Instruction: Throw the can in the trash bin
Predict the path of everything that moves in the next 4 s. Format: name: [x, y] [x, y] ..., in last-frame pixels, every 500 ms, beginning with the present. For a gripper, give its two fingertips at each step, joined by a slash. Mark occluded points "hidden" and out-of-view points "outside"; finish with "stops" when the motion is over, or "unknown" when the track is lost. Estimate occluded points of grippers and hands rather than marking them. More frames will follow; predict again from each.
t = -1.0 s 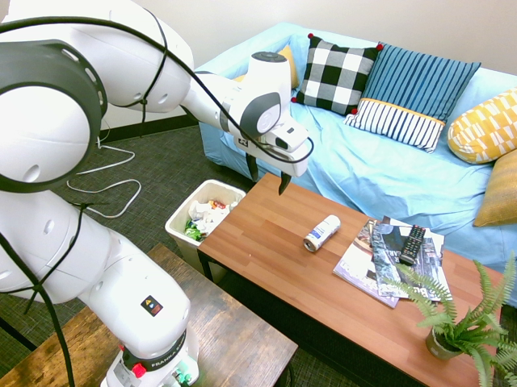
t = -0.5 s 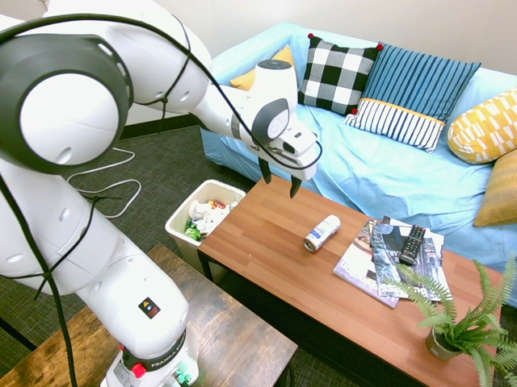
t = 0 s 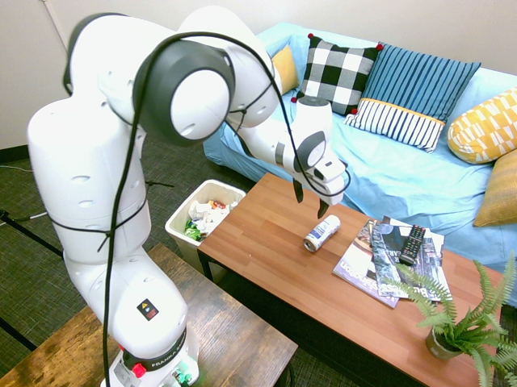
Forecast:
white and blue drink can: [322, 233] [322, 233] [322, 233] [320, 233] [317, 228] [303, 191] [236, 165] [203, 177] [200, 192]
gripper: [320, 214]/[302, 199] [322, 230]/[305, 215] [327, 243]/[311, 229] [328, 244]/[312, 229] [323, 240]/[312, 230] [312, 202]/[304, 196] [227, 158]/[219, 156] [201, 180]/[193, 178] [203, 188]/[195, 186]

